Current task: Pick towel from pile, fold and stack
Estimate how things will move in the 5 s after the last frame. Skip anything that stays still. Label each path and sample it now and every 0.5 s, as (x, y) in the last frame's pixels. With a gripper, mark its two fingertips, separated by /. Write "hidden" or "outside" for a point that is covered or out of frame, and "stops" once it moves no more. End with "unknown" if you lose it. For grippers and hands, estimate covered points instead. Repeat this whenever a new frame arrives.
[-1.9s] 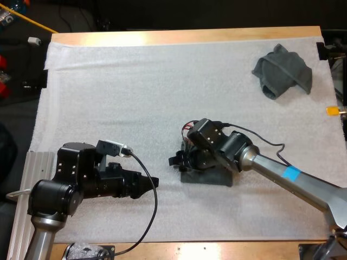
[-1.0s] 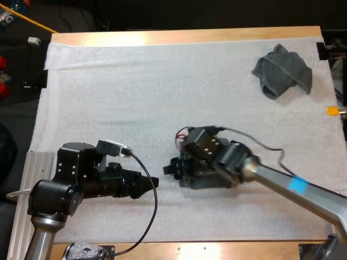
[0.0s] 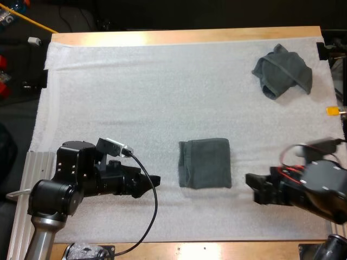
folded dark gray towel: (205, 163) (205, 163) (205, 163) (205, 163) (207, 163) (182, 164) (132, 163) (89, 161) (85, 162) stops
robot's left gripper: (146, 171)/(163, 175) (152, 158)/(170, 159) (180, 158)/(199, 156) (187, 167)/(204, 160) (198, 171)/(216, 165) (196, 174)/(198, 174) (115, 161)/(117, 161) (78, 160)/(81, 160) (55, 147)/(78, 144) (81, 159)/(101, 155) (86, 167)/(105, 163)
robot's right gripper: (244, 176)/(267, 162) (262, 191)/(289, 173) (264, 193)/(291, 176) (264, 193)/(291, 176) (264, 193)/(291, 176) (264, 193)/(291, 176) (262, 196)/(288, 179) stops

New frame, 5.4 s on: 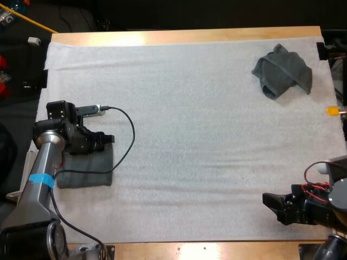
robot's left gripper: (93, 140)/(110, 135) (93, 138)/(110, 133) (79, 116)/(97, 111) (75, 126)/(94, 122) (89, 132)/(109, 131) (87, 133)/(108, 133) (82, 138)/(103, 138) (72, 162)/(96, 166) (73, 200)/(97, 206) (79, 222)/(102, 228) (81, 204)/(103, 209)
robot's right gripper: (262, 197)/(288, 179) (262, 197)/(288, 179) (256, 194)/(281, 175) (224, 177)/(249, 161) (241, 138)/(268, 128) (295, 131)/(328, 126) (320, 145)/outside (337, 161)/outside (345, 186)/outside (341, 203)/outside (333, 189)/outside

